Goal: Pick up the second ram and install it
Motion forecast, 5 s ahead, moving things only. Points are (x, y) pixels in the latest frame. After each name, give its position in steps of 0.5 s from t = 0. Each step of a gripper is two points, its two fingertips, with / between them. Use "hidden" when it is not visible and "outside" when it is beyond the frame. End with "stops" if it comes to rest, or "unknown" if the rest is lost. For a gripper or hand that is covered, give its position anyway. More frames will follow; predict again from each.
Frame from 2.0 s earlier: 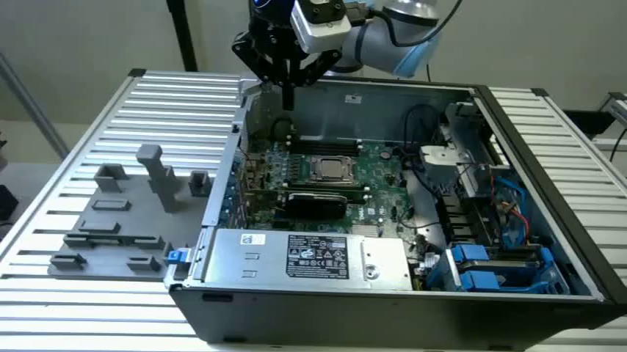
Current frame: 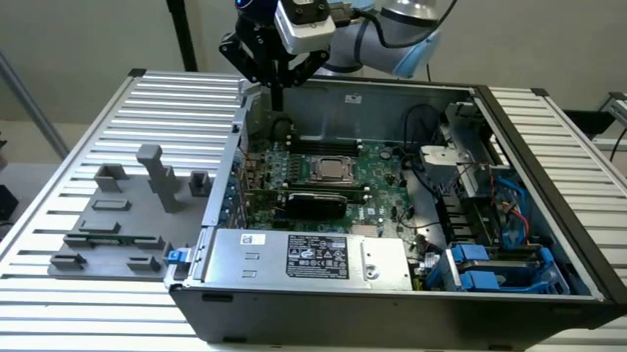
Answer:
gripper: (276, 109)/(275, 109) (259, 111)/(258, 111) (241, 113)/(241, 113) (224, 115)/(223, 115) (205, 117)/(205, 117) (187, 119)/(187, 119) (169, 121)/(169, 121) (151, 124)/(151, 124) (133, 127)/(132, 127) (114, 130)/(113, 130) (96, 133)/(95, 133)

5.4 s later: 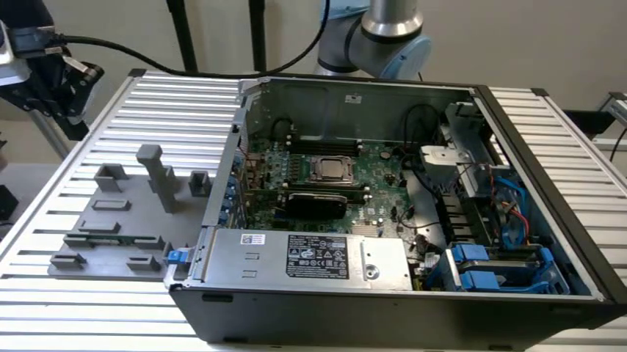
gripper: (82, 136)/(81, 136) (65, 140)/(65, 140) (49, 144)/(49, 144) (45, 145)/(44, 145) (45, 145)/(44, 145) (44, 145)/(44, 145) (46, 147)/(45, 147) (48, 150)/(47, 150) (50, 153)/(49, 153) stops

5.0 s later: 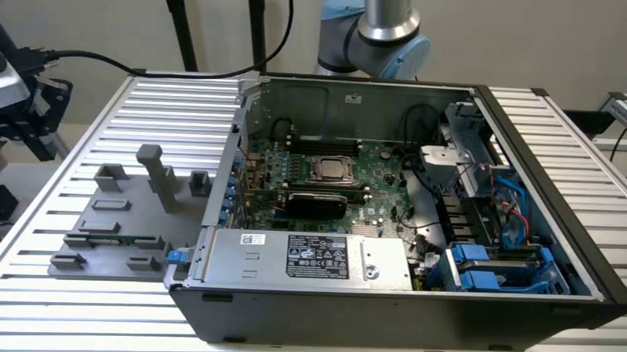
gripper: (51, 156)/(51, 156) (52, 158)/(52, 158) (53, 161)/(53, 161) (54, 163)/(54, 163) (55, 165)/(55, 165) (56, 167)/(56, 167) (57, 169)/(57, 170) (58, 172)/(58, 172) (59, 174)/(58, 174) (60, 176)/(59, 177) (61, 179)/(61, 179)

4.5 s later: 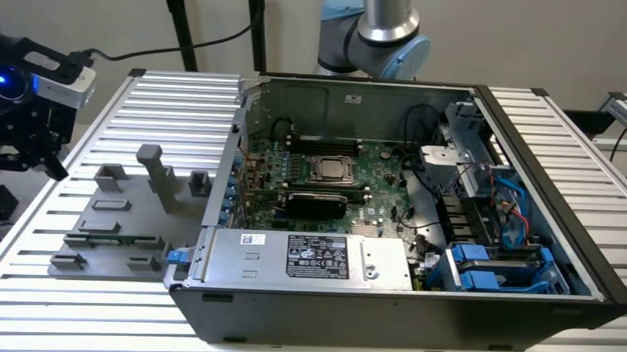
gripper: (60, 176)/(59, 177) (61, 179)/(61, 179) (62, 181)/(61, 181) (63, 183)/(62, 184) (64, 185)/(63, 186) (66, 187)/(66, 188) (71, 189)/(70, 190) (78, 192)/(78, 192) (87, 195)/(87, 195) (89, 197)/(89, 198) (95, 200)/(92, 205)

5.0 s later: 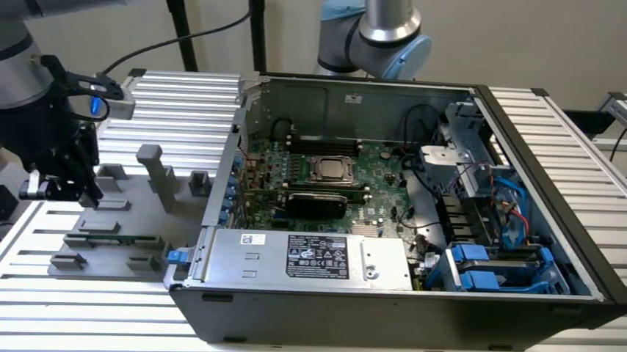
gripper: (95, 200)/(92, 205) (103, 200)/(96, 215) (107, 202)/(98, 221) (111, 207)/(102, 225) (114, 211)/(106, 229) (116, 215)/(108, 233) (118, 218)/(110, 237) (120, 222)/(113, 240) (122, 225)/(115, 243) (122, 228)/(115, 246) (122, 230)/(115, 248)

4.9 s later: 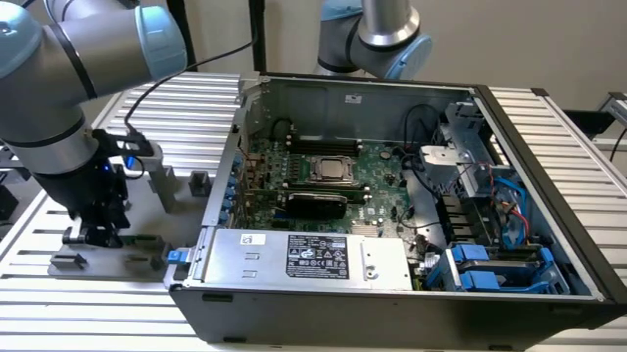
gripper: (122, 230)/(115, 248) (123, 233)/(116, 251) (124, 235)/(116, 252) (124, 235)/(116, 252) (123, 234)/(116, 252) (122, 236)/(117, 249) (120, 241)/(119, 244) (120, 242)/(119, 244) (120, 242)/(119, 244) (119, 240)/(118, 242) (115, 236)/(115, 238)

